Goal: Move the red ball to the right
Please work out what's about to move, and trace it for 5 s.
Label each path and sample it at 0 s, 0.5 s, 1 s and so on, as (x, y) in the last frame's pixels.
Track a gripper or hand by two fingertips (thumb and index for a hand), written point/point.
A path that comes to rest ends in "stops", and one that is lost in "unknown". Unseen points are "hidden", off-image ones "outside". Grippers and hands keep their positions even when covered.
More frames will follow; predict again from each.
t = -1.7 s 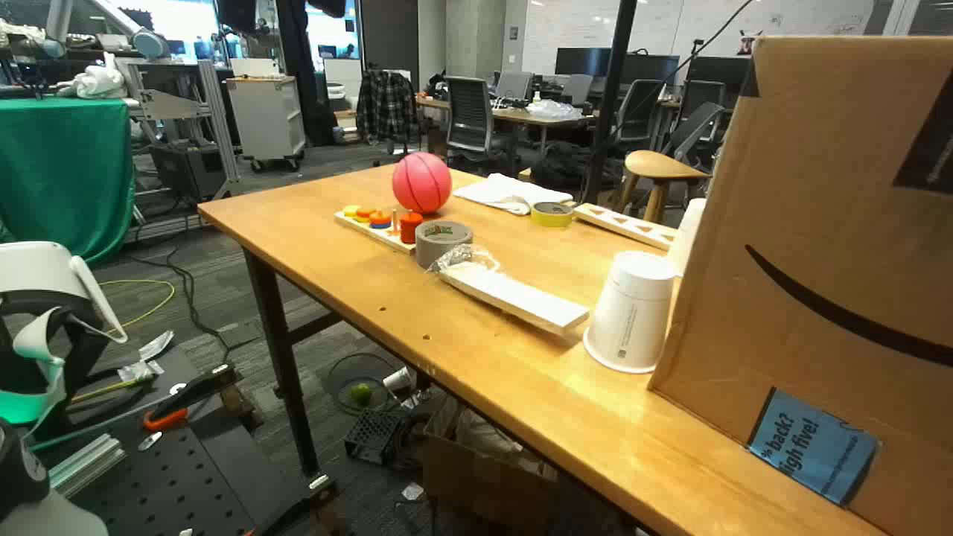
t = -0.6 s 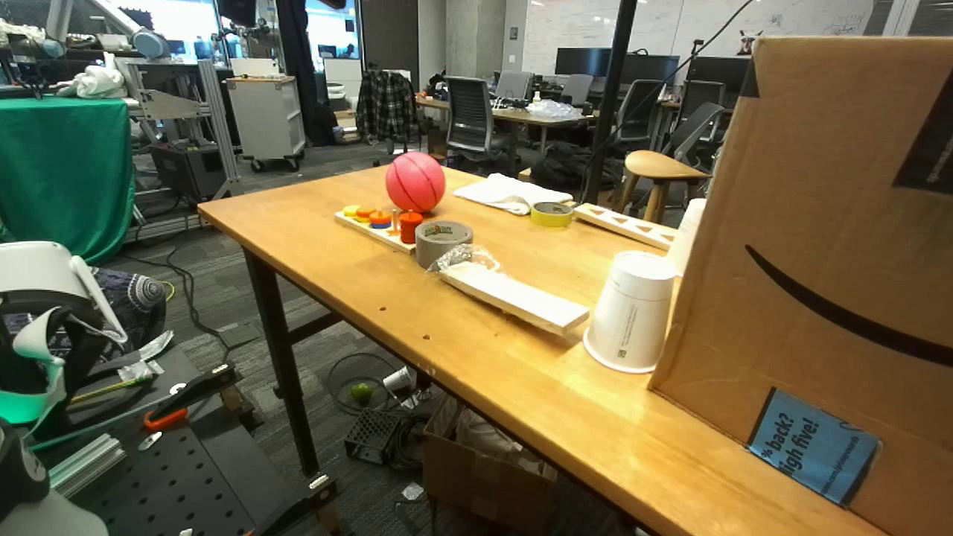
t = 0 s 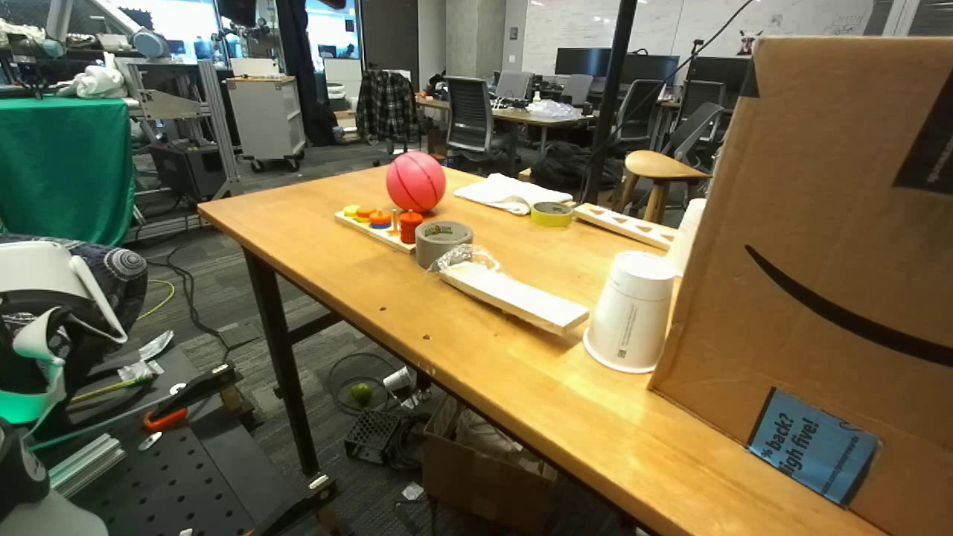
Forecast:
hand on the right: outside outside outside outside (44, 161)/(64, 167) (88, 174)/(108, 179) (121, 188)/(142, 192) (138, 201)/(162, 205) (151, 216)/(175, 220) (161, 235)/(185, 238) (168, 252)/(191, 256)
gripper: (328, 0)/(243, 22) (328, 1)/(243, 23) (326, 25)/(247, 37) (332, 28)/(266, 27) (328, 19)/(272, 22) (307, 42)/(258, 46) (319, 48)/(272, 55) (340, 67)/(295, 71) (334, 83)/(291, 83) (342, 101)/(301, 99) (359, 120)/(321, 116)

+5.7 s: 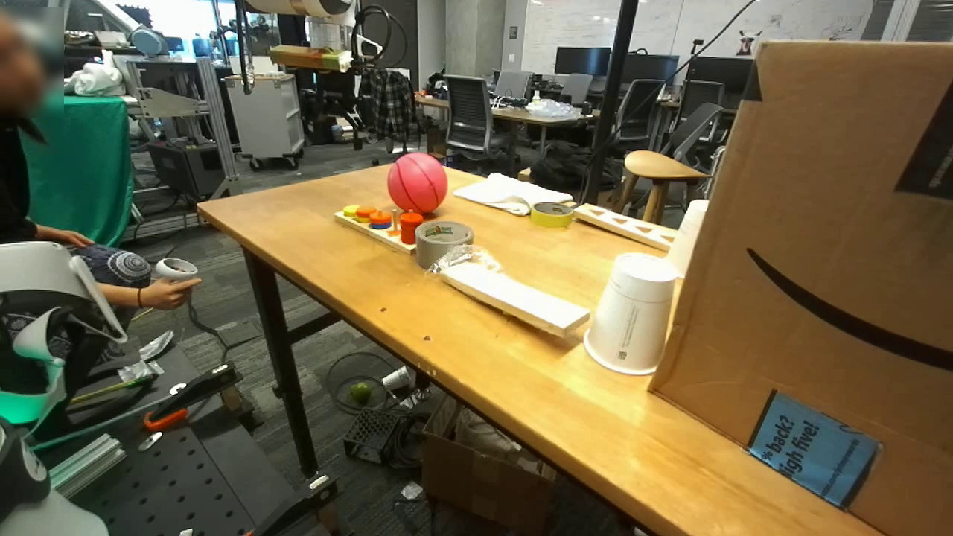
red ball: (417, 183) (417, 183) (438, 189) (495, 200) (566, 211) (642, 223) (632, 226) (590, 220) (580, 212) (594, 211) (616, 218)
hand on the right: (177, 275)/(201, 280) (167, 298)/(191, 306) (52, 309)/(75, 318) (10, 237)/(28, 241) (10, 206)/(29, 210) (22, 203)/(43, 207) (28, 204)/(51, 207) (63, 218)/(87, 220) (114, 247)/(140, 249) (143, 279)/(170, 281) (143, 308)/(170, 312)
hand on the left: (69, 244)/(89, 246) (72, 249)/(92, 250) (72, 251)/(91, 254) (68, 253)/(87, 257) (65, 253)/(83, 257) (63, 252)/(81, 256) (63, 252)/(80, 256) (64, 252)/(81, 256) (70, 254)/(88, 259) (75, 258)/(95, 263) (77, 262)/(96, 268)
gripper: (358, 150)/(322, 145) (381, 167)/(346, 162) (422, 177)/(389, 171) (546, 149)/(506, 154) (527, 90)/(482, 102) (408, 83)/(365, 89) (373, 98)/(329, 101) (374, 98)/(329, 101) (386, 106)/(342, 107) (428, 124)/(386, 123) (482, 139)/(441, 141)

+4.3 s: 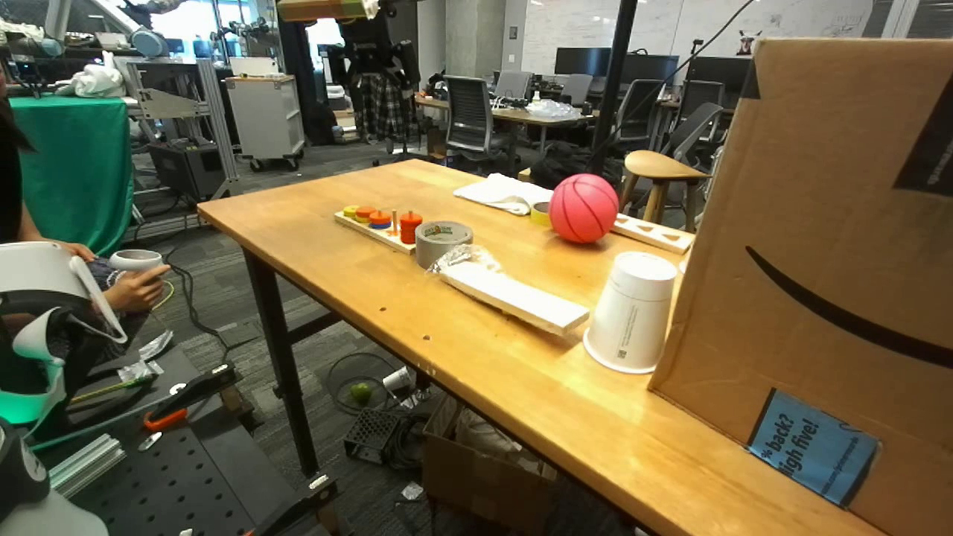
red ball: (584, 208) (606, 215) (626, 221) (627, 220) (610, 213) (605, 212) (612, 214) (625, 219) (621, 217) (631, 223) (659, 235)
hand on the right: (143, 265)/(170, 266) (143, 295)/(170, 298) (142, 320)/(168, 325) (135, 323)/(161, 328) (134, 328)/(159, 336) (135, 334)/(156, 341) (101, 337)/(122, 347) (73, 337)/(94, 347) (57, 337)/(77, 347) (45, 334)/(66, 344) outside
hand on the left: (74, 256)/(94, 261) (76, 260)/(95, 265) (79, 265)/(99, 270) (90, 271)/(111, 276) stops
gripper: (406, 113)/(363, 112) (455, 134)/(414, 133) (509, 151)/(468, 155) (541, 165)/(499, 169) (558, 164)/(514, 168) (554, 166)/(511, 170) (563, 172)/(521, 175) (578, 183)/(536, 186) (594, 198)/(550, 199) (609, 197)/(563, 197) (669, 206)/(615, 209)

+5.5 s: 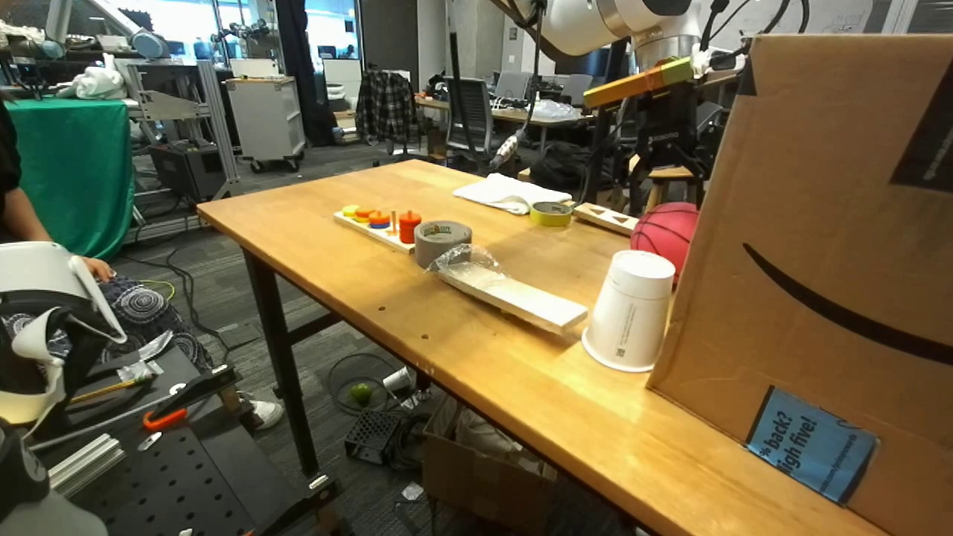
red ball: (673, 244) (646, 247) (579, 241) (571, 239) (611, 243) (643, 244) (605, 242) (588, 240) (609, 240) (625, 242) (616, 242)
gripper: (704, 211)/(641, 215) (695, 155)/(629, 173) (613, 127)/(558, 149) (525, 140)/(478, 160) (490, 150)/(445, 168) (509, 148)/(466, 172) (511, 167)/(466, 186) (498, 178)/(450, 180) (504, 172)/(450, 171) (482, 160)/(430, 154) (473, 155)/(428, 148)

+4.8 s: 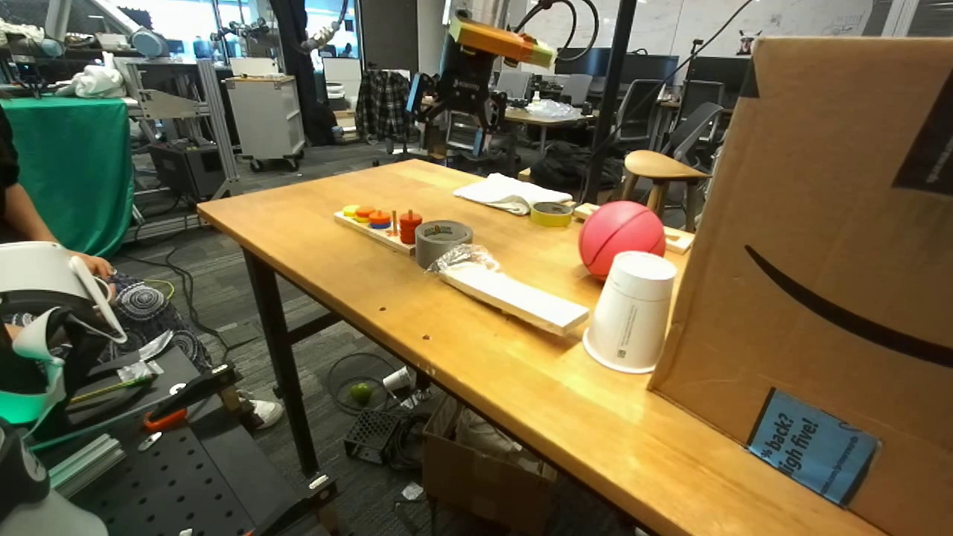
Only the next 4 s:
red ball: (622, 243) (606, 242) (593, 241) (611, 241) (610, 242) (608, 245) (647, 259) (649, 262) (631, 260)
hand on the right: (42, 316)/(63, 326) (43, 317)/(64, 328) (45, 319)/(66, 331) (53, 334)/(71, 347) (51, 337)/(69, 350) outside outside outside outside
gripper: (476, 157)/(427, 151) (470, 156)/(429, 147) (489, 154)/(442, 145) (507, 167)/(457, 158) (525, 194)/(475, 185) (561, 228)/(509, 220) (634, 228)/(574, 230) (713, 195)/(643, 210) (688, 180)/(619, 195)

